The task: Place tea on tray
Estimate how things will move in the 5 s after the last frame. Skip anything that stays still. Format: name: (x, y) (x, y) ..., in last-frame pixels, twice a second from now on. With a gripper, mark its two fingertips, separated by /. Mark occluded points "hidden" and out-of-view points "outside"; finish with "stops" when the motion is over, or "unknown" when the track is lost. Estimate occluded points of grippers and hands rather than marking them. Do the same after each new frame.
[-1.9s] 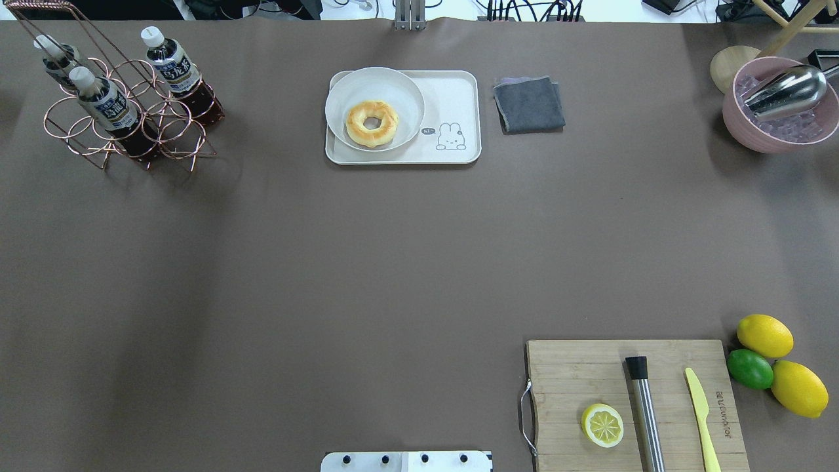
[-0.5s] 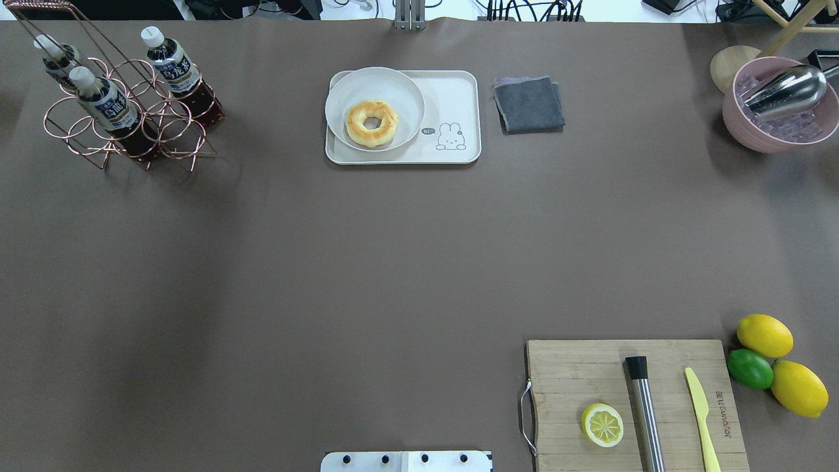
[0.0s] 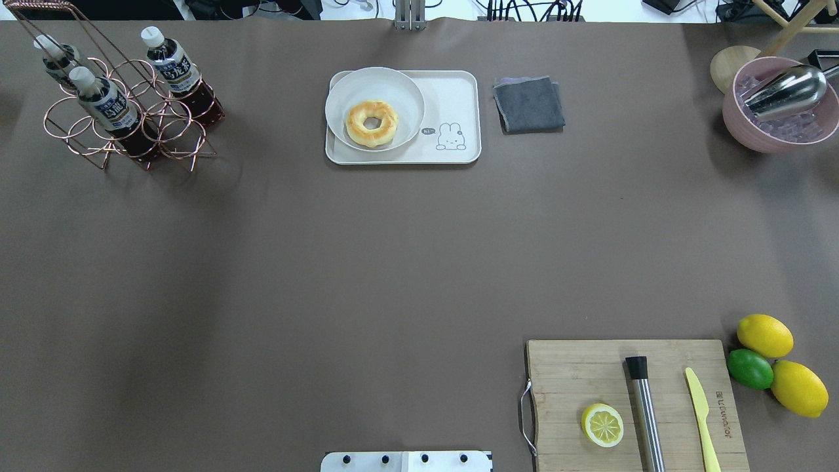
robot's left gripper: outside outside outside outside outside outside outside outside outside outside/(43, 108) (3, 85)/(67, 92)

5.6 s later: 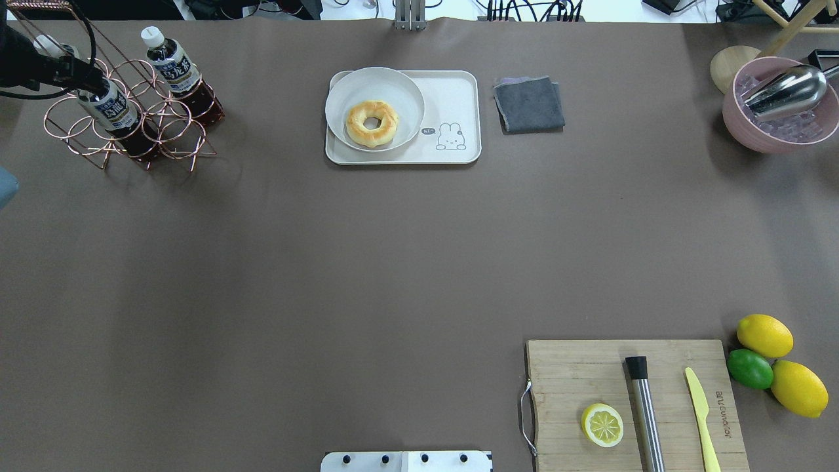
dark tea bottle with white cap: (117, 117) (117, 117) (117, 117) (117, 116) (114, 114) (102, 98) (88, 78) (85, 71) (141, 112) (237, 168) hidden
robot's left gripper: (32, 76)/(93, 83) (50, 73)/(106, 80) (62, 71)/(108, 78) (65, 71)/(105, 77) (70, 69)/(91, 73) (50, 46)/(71, 48) (31, 8)/(53, 10) outside (68, 51)/(92, 51) (216, 131)/(242, 128) (342, 178)/(366, 174)

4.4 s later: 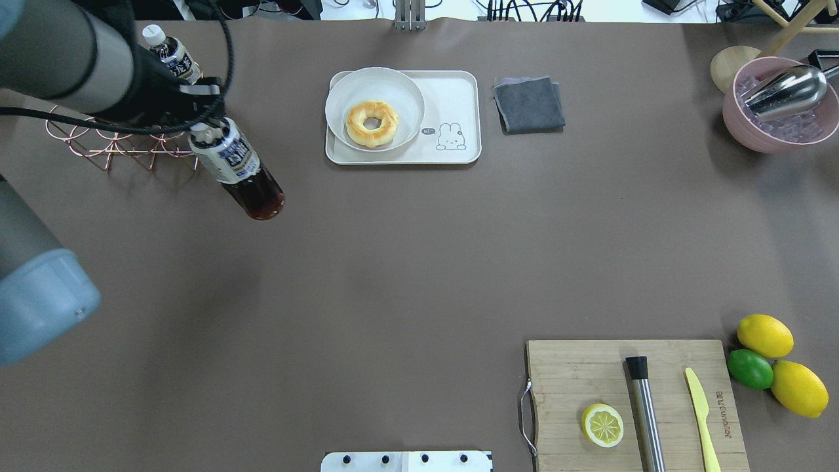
dark tea bottle with white cap: (237, 168) hidden hidden hidden hidden hidden hidden hidden (406, 250) stops
robot's left gripper: (183, 116)/(208, 114) (314, 165)/(338, 161) (384, 209)/(407, 205) (390, 224)/(412, 221) (385, 227)/(406, 224) (371, 226)/(417, 221) (365, 193)/(428, 190) (282, 151)/(346, 156) (228, 148)/(290, 153) (86, 168)/(152, 175) outside/(1, 138)
robot's right gripper: outside outside outside outside outside outside outside outside outside outside (826, 99)/outside

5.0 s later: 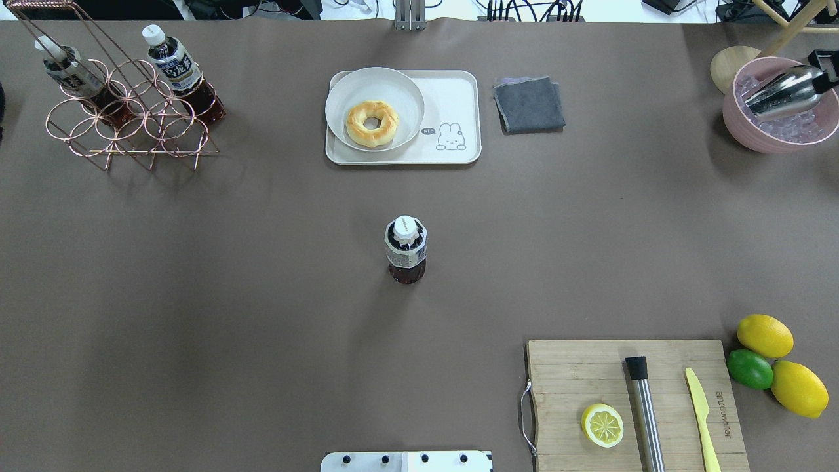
robot's right gripper: (815, 97)/outside (667, 83)/(722, 87) (541, 97)/(602, 105) (459, 135)/(527, 140) (408, 168)/(475, 168) (370, 179)/(436, 178) (359, 199)/(422, 196) (366, 204)/(426, 202) (370, 217)/(427, 215) (370, 227)/(422, 226) (375, 229)/(418, 229)

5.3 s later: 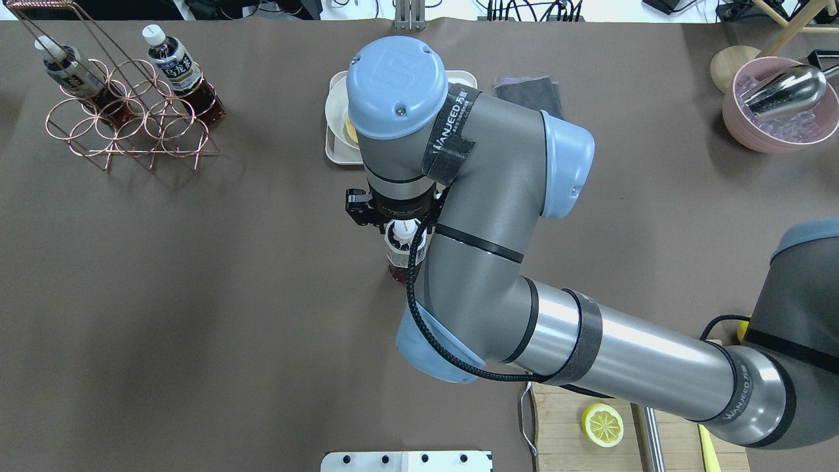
dark tea bottle with white cap: (406, 250) (406, 249) (406, 242) (425, 188) (464, 100) (475, 71) (468, 76) (459, 84) (454, 89) stops
robot's right gripper: (377, 231)/(419, 231) (388, 233)/(409, 233) (387, 219)/(410, 219) (411, 149)/(435, 150) (458, 54)/(480, 55) (467, 30)/(487, 31) (450, 51)/(468, 52) (444, 60)/(463, 60) (442, 58)/(462, 58) (425, 44)/(478, 46) (438, 42)/(500, 44)

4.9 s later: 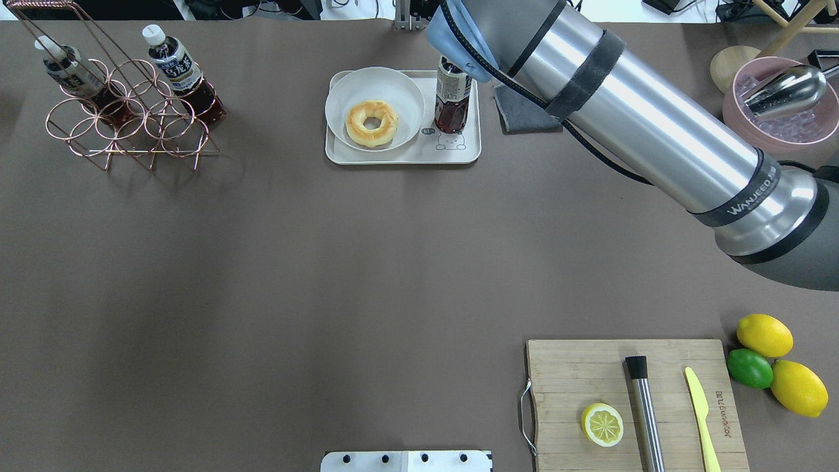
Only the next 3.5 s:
robot's right gripper: (429, 37)/(489, 40) (556, 93)/(622, 87) (734, 130)/(799, 112) (834, 161)/outside outside outside stops

